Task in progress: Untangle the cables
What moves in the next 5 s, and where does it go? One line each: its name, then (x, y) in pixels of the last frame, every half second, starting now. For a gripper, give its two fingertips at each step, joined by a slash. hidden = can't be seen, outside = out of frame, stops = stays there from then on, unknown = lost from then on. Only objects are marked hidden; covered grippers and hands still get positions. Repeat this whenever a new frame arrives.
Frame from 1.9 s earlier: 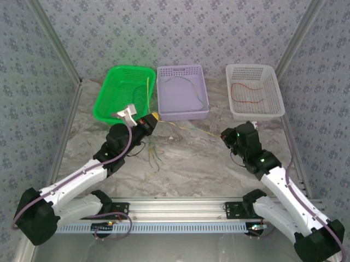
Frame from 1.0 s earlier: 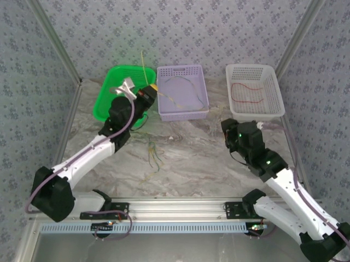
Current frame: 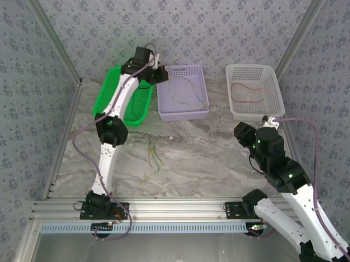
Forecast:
yellow-green striped cable: (176, 99) (173, 105) (172, 108) stops
yellow-green striped cable: (151, 148) (151, 148) (151, 148) (151, 148) (151, 148) (151, 148) (151, 148) (151, 148) (151, 148) (154, 146) (168, 140)
yellow-green striped cable: (153, 155) (153, 155) (153, 155) (153, 155) (153, 155) (153, 155) (153, 155) (153, 155) (153, 155) (156, 153) (168, 148)
robot's left gripper: (168, 78)/(168, 78) (168, 88)/(168, 88) (163, 90)/(171, 89) (160, 83)/(176, 82) (153, 79)/(167, 78) (131, 142)/(140, 136) (130, 152)/(138, 145) (131, 152)/(138, 145) (133, 151)/(140, 145) (139, 150)/(147, 144) (154, 141)/(164, 136)
robot's right gripper: (239, 124)/(247, 129) (235, 126)/(242, 130) (238, 124)/(247, 128) (242, 120)/(251, 125) (231, 123)/(239, 126) (183, 147)/(192, 147) (155, 160)/(162, 157) (158, 162)/(161, 161) (159, 162)/(160, 162) (163, 161)/(163, 161) (179, 151)/(179, 151)

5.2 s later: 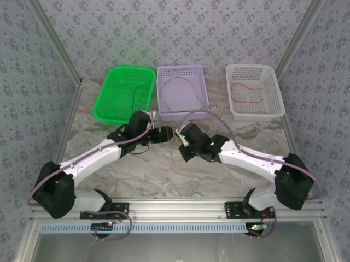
yellow-green striped cable: (176, 138) (184, 134) (184, 130) (184, 132) (181, 129) (176, 111) (175, 111) (175, 111) (168, 105) (142, 79) (137, 76)
yellow-green striped cable: (175, 145) (185, 143) (186, 142) (185, 144) (183, 142) (177, 137) (176, 139) (175, 141) (176, 143) (181, 148) (185, 145)
robot's left gripper: (160, 134)/(172, 133) (167, 131)/(179, 133) (164, 130)/(176, 125) (176, 129)/(183, 123) (180, 123)/(180, 123) (175, 101)/(175, 101) (174, 101)/(174, 101) (173, 101)/(174, 101) (165, 94)/(165, 94) (134, 62)/(134, 62) (121, 56)/(121, 56)
robot's right gripper: (183, 148)/(183, 148) (191, 142)/(191, 142) (192, 142)/(193, 142) (189, 143)/(190, 142) (190, 141)/(194, 138) (193, 132)/(200, 130) (177, 137)/(184, 134) (171, 142)/(178, 138) (171, 143)/(172, 143) (186, 149)/(186, 148) (201, 150)/(201, 150)

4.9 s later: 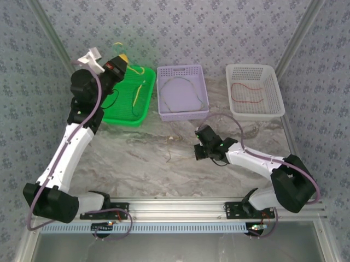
yellow-green striped cable: (135, 72) (148, 92) (169, 110) (174, 112) (176, 111) (180, 109) (189, 106) (199, 102) (209, 96) (203, 102) (176, 76)
robot's left gripper: (124, 56)/(124, 56) (143, 83)/(144, 82) (169, 101)/(169, 101) (174, 104)/(174, 104) (175, 102)/(175, 102) (176, 104)/(176, 104) (174, 109)/(174, 110) (186, 121)/(186, 121) (199, 123)/(199, 123) (192, 120)/(192, 120) (178, 95)/(178, 94)
robot's right gripper: (199, 150)/(199, 149) (202, 141)/(211, 141) (191, 114)/(198, 114) (175, 118)/(181, 118) (178, 119)/(185, 118) (187, 117)/(187, 117) (211, 106)/(212, 106) (226, 76)/(226, 76) (222, 64)/(222, 64) (232, 64)/(240, 67) (205, 127)/(213, 126)

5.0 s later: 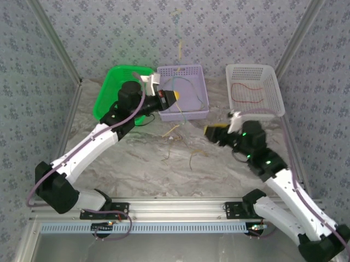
yellow-green striped cable: (176, 76) (166, 67) (175, 54) (182, 65) (188, 78) (189, 95) (187, 95) (185, 94) (185, 93) (186, 91) (187, 91)
robot's left gripper: (178, 95)/(179, 95) (171, 82)/(171, 82) (179, 73)/(179, 72) (186, 83)/(186, 83) (193, 80)/(193, 80) (191, 96)/(191, 96) (188, 92)/(188, 92) (187, 94)/(187, 93) (187, 96)/(187, 96) (184, 91)/(184, 90) (184, 82)/(184, 82)
robot's right gripper: (206, 126)/(214, 125) (185, 134)/(193, 131) (213, 127)/(222, 124) (215, 130)/(224, 128) (215, 131)/(224, 129) (217, 131)/(226, 129) (220, 109)/(229, 112) (205, 100)/(212, 103) (202, 102)/(205, 102) (202, 104)/(203, 104) (203, 106)/(203, 106)

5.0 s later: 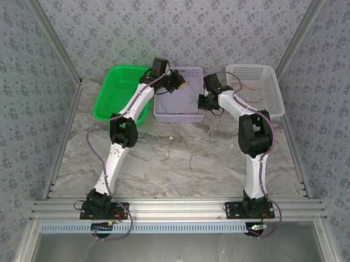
yellow-green striped cable: (183, 146) (183, 146) (183, 146) (183, 146) (183, 146) (183, 146) (183, 146) (183, 146) (183, 146) (182, 144) (175, 111)
robot's left gripper: (184, 83)/(184, 82) (186, 91)/(186, 91) (184, 100)/(193, 93) (177, 86)/(189, 76) (160, 95)/(171, 88) (159, 155)/(173, 155) (163, 163)/(176, 161) (162, 162)/(164, 161) (163, 159)/(163, 159) (163, 155)/(164, 155) (153, 78)/(153, 77)
robot's right gripper: (203, 106)/(203, 106) (202, 106)/(203, 106) (202, 106)/(203, 106) (203, 106)/(206, 107) (208, 98)/(216, 99) (205, 150)/(213, 150) (199, 165)/(207, 164) (192, 167)/(199, 165) (189, 166)/(196, 165) (191, 166)/(191, 166) (199, 164)/(199, 164)

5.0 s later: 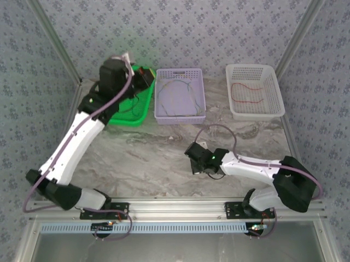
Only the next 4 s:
yellow-green striped cable: (175, 111) (180, 85) (182, 85) (182, 92) (185, 96) stops
robot's left gripper: (152, 74)/(153, 74) (156, 42)/(157, 42) (162, 51)/(162, 51) (163, 61)/(163, 61) (165, 72)/(170, 68) (156, 69)/(163, 63) (120, 113)/(136, 103) (96, 148)/(114, 138) (94, 139)/(114, 135)
robot's right gripper: (199, 164)/(199, 164) (198, 154)/(198, 154) (189, 114)/(189, 114) (179, 113)/(179, 113) (178, 109)/(182, 110) (188, 101)/(194, 102) (223, 116)/(244, 118) (238, 135)/(260, 139) (239, 135)/(258, 138)

